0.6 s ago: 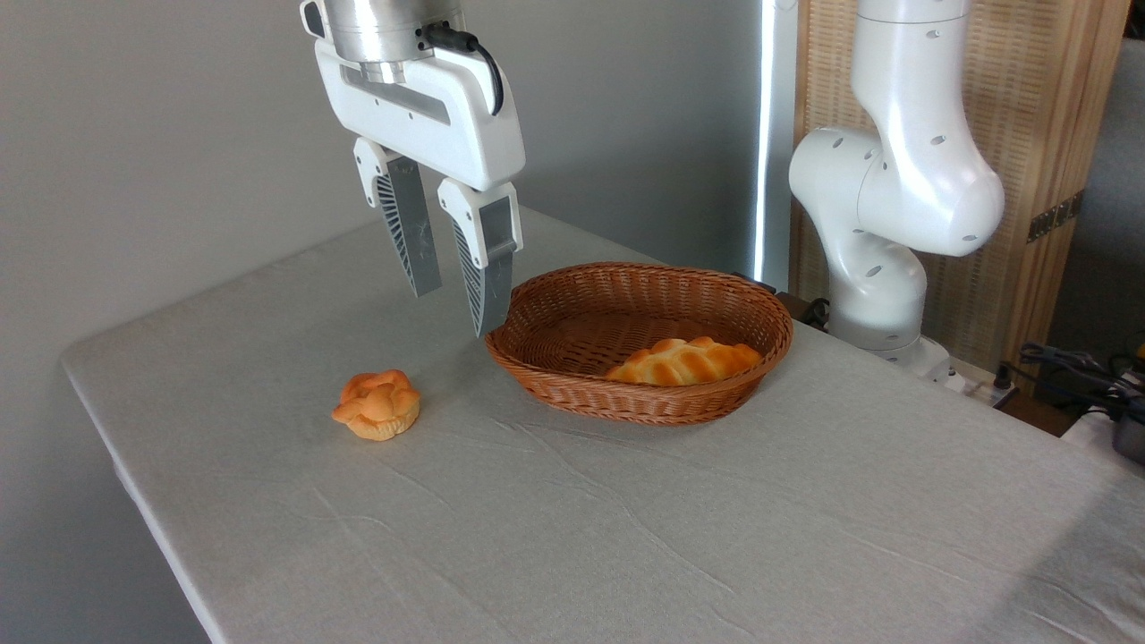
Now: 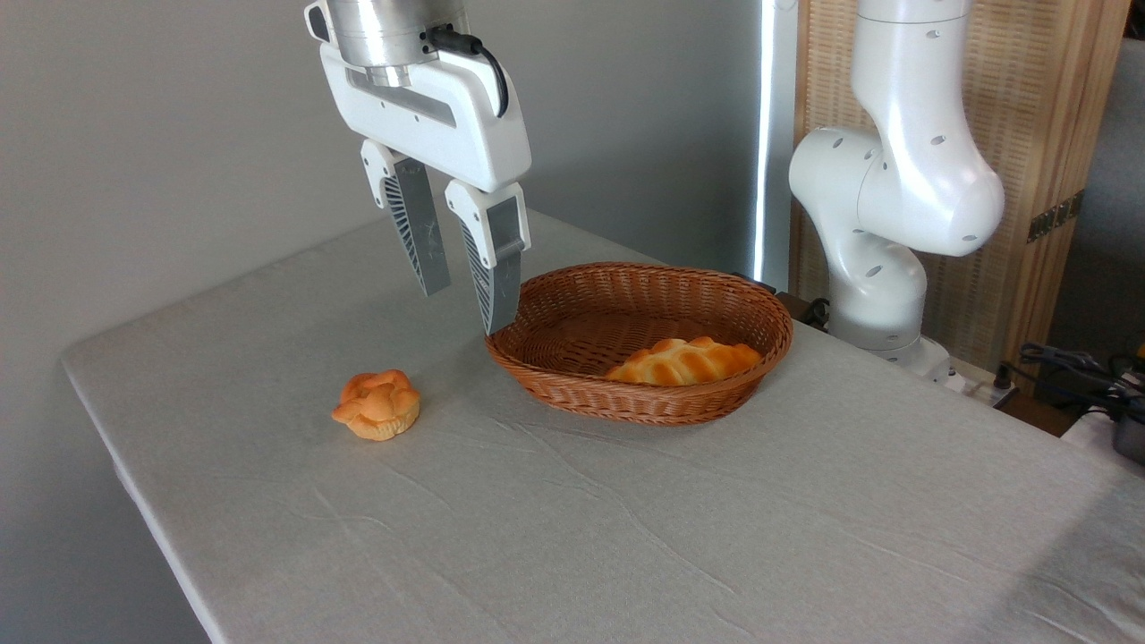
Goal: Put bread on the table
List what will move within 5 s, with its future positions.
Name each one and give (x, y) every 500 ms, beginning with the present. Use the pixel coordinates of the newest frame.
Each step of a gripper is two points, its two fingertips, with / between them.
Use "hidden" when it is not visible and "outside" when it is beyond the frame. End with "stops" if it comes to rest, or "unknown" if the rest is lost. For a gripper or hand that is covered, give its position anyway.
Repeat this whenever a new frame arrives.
braided bread loaf: (682, 368) (682, 368) (681, 368) (681, 368) (680, 368) (679, 367) (655, 368) (539, 382) (499, 435) (494, 459) (494, 468)
robot gripper: (438, 293)/(501, 331) (506, 284)/(561, 322) (568, 283)/(615, 320) (607, 313)/(646, 345) (646, 342)/(678, 371) (663, 355)/(688, 379) (644, 357)/(662, 377) (537, 363)/(555, 385) (500, 413)/(511, 438) (496, 437)/(503, 463) (495, 437)/(504, 468)

